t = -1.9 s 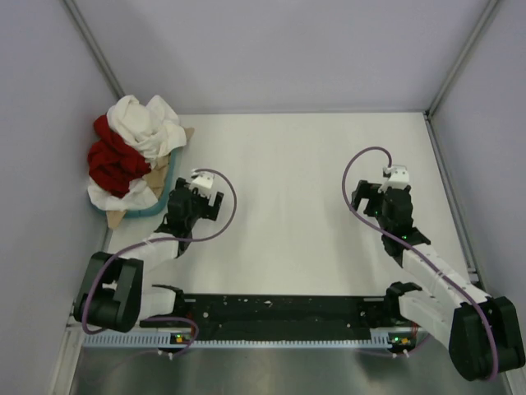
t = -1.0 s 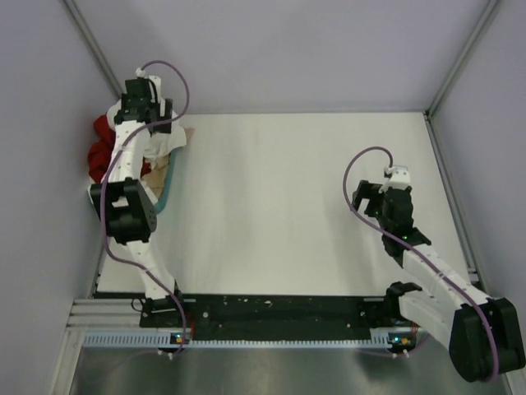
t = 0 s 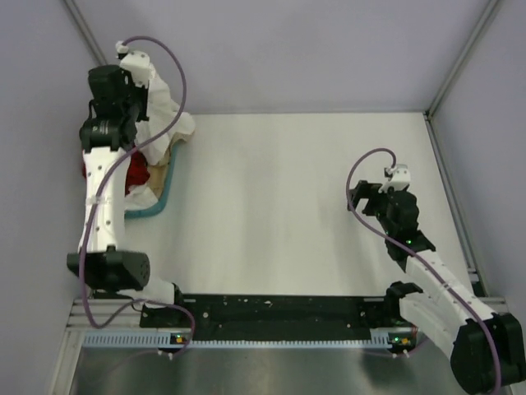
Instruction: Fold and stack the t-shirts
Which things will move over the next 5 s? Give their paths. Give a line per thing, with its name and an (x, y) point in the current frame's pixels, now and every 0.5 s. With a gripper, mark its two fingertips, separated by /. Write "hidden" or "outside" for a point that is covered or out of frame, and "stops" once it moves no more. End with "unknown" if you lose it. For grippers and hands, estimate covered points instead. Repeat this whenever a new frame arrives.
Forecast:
white floral-print t-shirt: (158, 117) (253, 184) (263, 217) (269, 237) (268, 234) (297, 221) (328, 198) (346, 197) (350, 197) stops
robot's left gripper: (138, 101)/(138, 101) (230, 133)/(230, 133) (246, 176)/(259, 192) (177, 165)/(199, 175) (192, 183)/(209, 196) (264, 222)/(269, 246) (272, 219)/(278, 242) (254, 212)/(262, 236) (246, 205)/(256, 228) (207, 195)/(225, 214) (206, 195)/(224, 214)
robot's right gripper: (349, 190)/(377, 191) (344, 171)/(369, 170) (329, 186)/(348, 183) (274, 232)/(281, 227) (280, 193)/(280, 193) (328, 159)/(328, 159) (381, 132)/(382, 132) (359, 156)/(382, 161) (307, 214)/(324, 206) (298, 221)/(313, 213) (307, 218)/(307, 217)

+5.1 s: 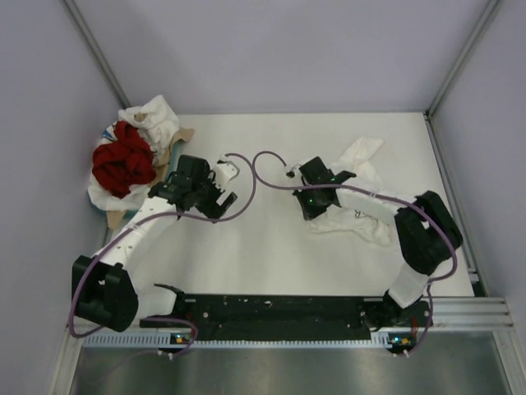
white floral-print t-shirt: (350, 197) (319, 226) (327, 242) (318, 231) (274, 175) (251, 144) (259, 152) (276, 168) (288, 185) stops
robot's left gripper: (206, 194)/(224, 213) (240, 191)/(253, 215) (270, 225)/(273, 250) (275, 242)/(275, 242) (181, 120)/(181, 120) (137, 115)/(137, 115) (183, 97)/(183, 97) (194, 91)/(194, 91) (198, 178)/(207, 189) (203, 190)/(210, 199) (219, 199)/(225, 210)
robot's right gripper: (305, 216)/(305, 216) (355, 129)/(356, 129) (373, 152)/(373, 152) (375, 154)/(376, 154) (394, 115)/(395, 115) (378, 120)/(379, 120) (357, 76)/(358, 75) (345, 83)/(345, 83) (260, 235)/(260, 235) (289, 245)/(296, 232) (346, 204)/(363, 211)

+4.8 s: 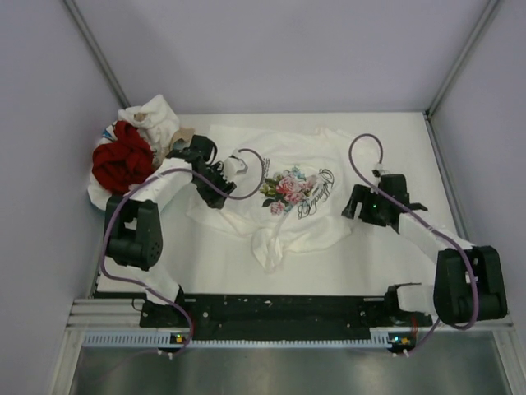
white floral-print t-shirt: (286, 188) (281, 186) (283, 179) (283, 179) (284, 176) (286, 172) (286, 168) (282, 174) (277, 187) (290, 140) (285, 140)
robot's left gripper: (215, 198)/(222, 208) (222, 200)/(225, 209) (221, 200)/(226, 211) (231, 203)/(234, 214) (237, 202)/(239, 216) (239, 213)/(239, 218) (230, 216)/(230, 216) (174, 124)/(174, 124) (157, 139)/(157, 139) (184, 67)/(184, 67) (175, 118)/(175, 118)
robot's right gripper: (342, 213)/(362, 218) (350, 166)/(351, 166) (349, 144)/(362, 148) (337, 210)/(354, 213) (347, 216)/(347, 216) (361, 184)/(361, 184) (367, 170)/(368, 171) (383, 127)/(383, 127) (371, 144)/(371, 144) (380, 52)/(380, 52) (337, 128)/(337, 128)

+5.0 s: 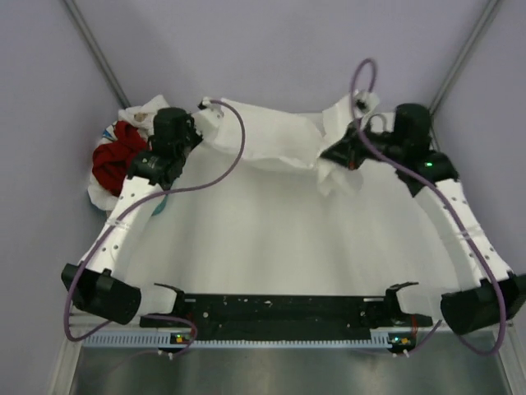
white floral-print t-shirt: (284, 142) (284, 184) (283, 184) (283, 184) (283, 191) (284, 176) (294, 91) (294, 147) (287, 213) (285, 210) (284, 207)
robot's left gripper: (179, 134)/(179, 134) (178, 208)/(178, 208) (180, 214)/(180, 214) (180, 215)/(180, 215) (190, 231)/(190, 231) (192, 221)/(192, 221) (158, 54)/(158, 54) (170, 151)/(170, 151) (177, 252)/(177, 252) (180, 236)/(180, 236) (181, 222)/(181, 222)
robot's right gripper: (319, 155)/(320, 155) (273, 250)/(284, 242) (304, 258)/(326, 252) (311, 268)/(312, 268) (342, 242)/(342, 243) (360, 213)/(360, 213) (427, 22)/(427, 22) (386, 164)/(386, 164) (365, 260)/(365, 260) (365, 222)/(365, 222) (369, 209)/(369, 209)

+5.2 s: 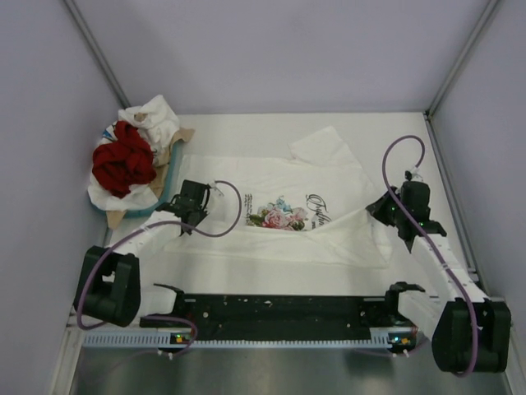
robot's left gripper: (182, 223)/(182, 223) (178, 216)/(188, 226) (169, 209)/(183, 220) (170, 216)/(184, 228) stops
robot's right gripper: (368, 207)/(369, 207) (360, 205)/(372, 213) (329, 223)/(342, 224) (326, 247)/(331, 247) (331, 245)/(332, 245) (321, 224)/(321, 224) (306, 212)/(306, 212) (296, 200)/(306, 195) (313, 204)/(313, 203) (321, 214)/(322, 214) (315, 161)/(315, 161)

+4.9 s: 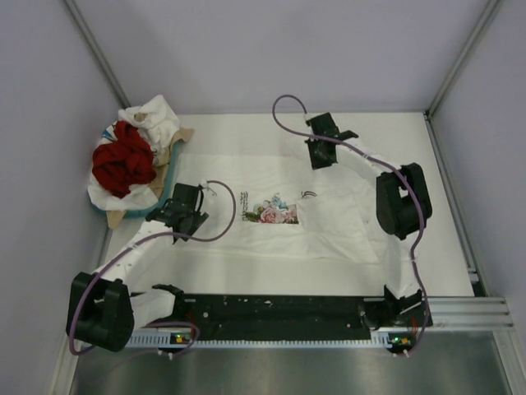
white floral-print t-shirt: (283, 203) (283, 203) (283, 203) (285, 207) (292, 215) (298, 224) (299, 232) stops
robot's left gripper: (169, 218)/(183, 230) (181, 229)/(190, 241) (182, 237)/(188, 250) (190, 252)/(190, 252) (204, 274)/(204, 274) (202, 274)/(202, 281) (196, 193)/(208, 212) (180, 175)/(195, 187) (184, 179)/(198, 190) (187, 188)/(196, 194) (192, 193)/(192, 193)
robot's right gripper: (316, 167)/(316, 167) (334, 200)/(363, 202) (358, 245)/(378, 263) (378, 255)/(378, 255) (404, 252)/(405, 253) (410, 258)/(411, 264) (396, 158)/(412, 180) (341, 133)/(359, 139) (331, 147)/(347, 147) (333, 152)/(336, 152) (339, 162)/(340, 162)

